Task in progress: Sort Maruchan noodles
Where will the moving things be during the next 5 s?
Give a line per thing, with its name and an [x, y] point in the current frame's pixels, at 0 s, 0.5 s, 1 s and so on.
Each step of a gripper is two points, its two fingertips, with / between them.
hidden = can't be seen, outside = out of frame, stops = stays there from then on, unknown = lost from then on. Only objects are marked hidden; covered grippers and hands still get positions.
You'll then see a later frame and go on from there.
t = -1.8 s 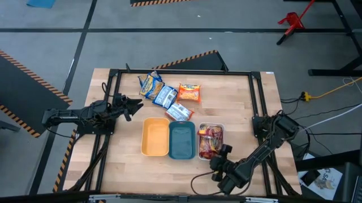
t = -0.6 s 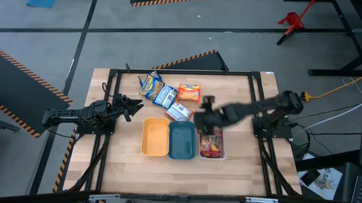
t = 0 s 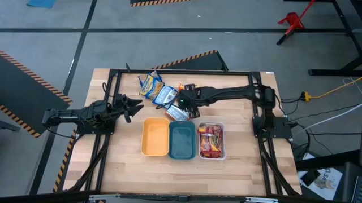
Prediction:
orange noodle packet: [189, 93] [189, 93] [189, 93] [187, 98] [186, 99] [187, 99] [188, 101] [187, 102] [183, 100] [180, 126] [179, 136]
robot's right gripper: [188, 105]/[187, 97] [190, 99]/[191, 91] [192, 95]/[192, 94] [189, 97]/[189, 97] [192, 104]/[192, 102] [194, 103]/[197, 92] [190, 108]/[194, 97] [192, 103]/[193, 102] [189, 100]/[189, 99] [184, 129]/[185, 128] [182, 140]/[183, 139]

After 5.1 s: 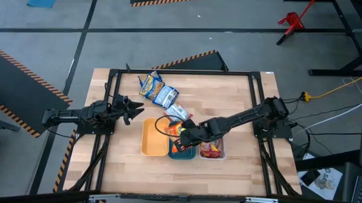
orange and white noodle packet: [178, 113] [178, 113] [178, 113] [178, 113] [178, 113] [177, 113] [178, 113] [177, 113] [176, 113] [172, 113] [170, 112]
robot's right gripper: [181, 141]/[182, 140] [181, 145]/[186, 142] [184, 138]/[187, 132] [178, 112]/[183, 101] [176, 113]/[182, 103] [177, 112]/[180, 107] [179, 109]/[179, 108] [176, 104]/[176, 103] [187, 116]/[190, 105] [183, 113]/[184, 105] [183, 111]/[183, 111]

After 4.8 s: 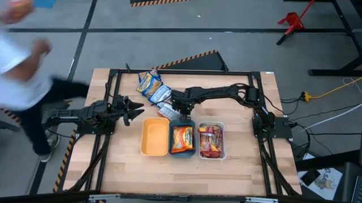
robot's right gripper: [183, 112]/[183, 111] [181, 108]/[181, 108] [176, 106]/[176, 106] [161, 110]/[166, 99] [165, 108]/[172, 100] [170, 106]/[170, 105] [171, 101]/[171, 101] [182, 105]/[183, 103] [184, 113]/[185, 100] [185, 113]/[185, 106] [185, 109]/[185, 109]

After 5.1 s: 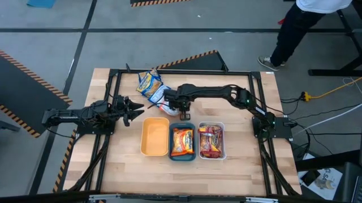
orange and white noodle packet: [172, 107] [168, 99] [174, 122] [179, 142] [181, 142] [180, 145] [181, 147] stops
robot's left gripper: [144, 105]/[144, 110] [144, 105]/[144, 110] [144, 105]/[144, 110] [144, 106]/[144, 110] [144, 106]/[144, 110] [144, 106]/[144, 110] [144, 106]/[144, 110] [143, 103]/[143, 106] [142, 100]/[143, 104] [140, 84]/[145, 88] [139, 67]/[145, 69]
robot's right gripper: [184, 108]/[184, 108] [180, 103]/[180, 103] [187, 128]/[187, 128] [190, 148]/[190, 148] [193, 149]/[193, 148] [185, 154]/[188, 149] [177, 144]/[181, 136] [163, 102]/[166, 95] [167, 99]/[171, 89] [179, 90]/[181, 79] [190, 83]/[194, 71]

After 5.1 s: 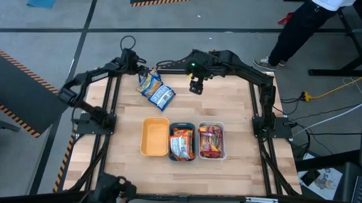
blue and white noodle packet: [162, 98] [171, 108] [177, 116] stops
blue and yellow noodle packet: [149, 85] [156, 99] [159, 108] stops
blue and yellow noodle packet: [149, 79] [161, 91] [169, 99] [168, 97] stops
robot's left gripper: [139, 69]/[145, 70] [157, 87]/[161, 88] [165, 86]/[168, 86] [154, 85]/[158, 85] [141, 104]/[146, 105] [147, 106]/[151, 106] [148, 104]/[152, 105] [148, 103]/[152, 104] [148, 103]/[152, 104] [150, 101]/[154, 102] [151, 100]/[155, 101]
robot's right gripper: [191, 82]/[196, 70] [193, 85]/[197, 73] [178, 95]/[181, 84] [166, 98]/[171, 89] [163, 100]/[168, 92] [164, 101]/[169, 93] [165, 104]/[170, 97] [167, 103]/[167, 102] [164, 98]/[164, 98] [163, 99]/[163, 98] [169, 96]/[173, 87]

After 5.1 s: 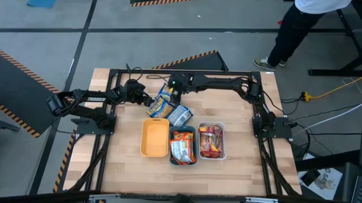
blue and yellow noodle packet: [167, 95] [168, 94] [171, 94] [176, 95] [179, 94] [180, 94] [181, 96] [183, 100] [186, 102] [191, 104] [191, 103]
robot's left gripper: [151, 99]/[155, 100] [152, 95]/[156, 97] [158, 97]/[161, 98] [166, 97]/[169, 99] [170, 98]/[172, 100] [170, 99]/[172, 100] [172, 99]/[173, 101] [172, 100]/[174, 101] [171, 98]/[173, 99] [165, 90]/[166, 92] [161, 93]/[162, 96]
robot's right gripper: [172, 95]/[176, 85] [175, 95]/[180, 87] [178, 97]/[182, 88] [185, 99]/[189, 90] [187, 98]/[188, 92] [188, 94]/[188, 94] [190, 95]/[190, 95] [190, 100]/[190, 100] [186, 99]/[186, 99] [177, 95]/[177, 95] [203, 102]/[204, 92]

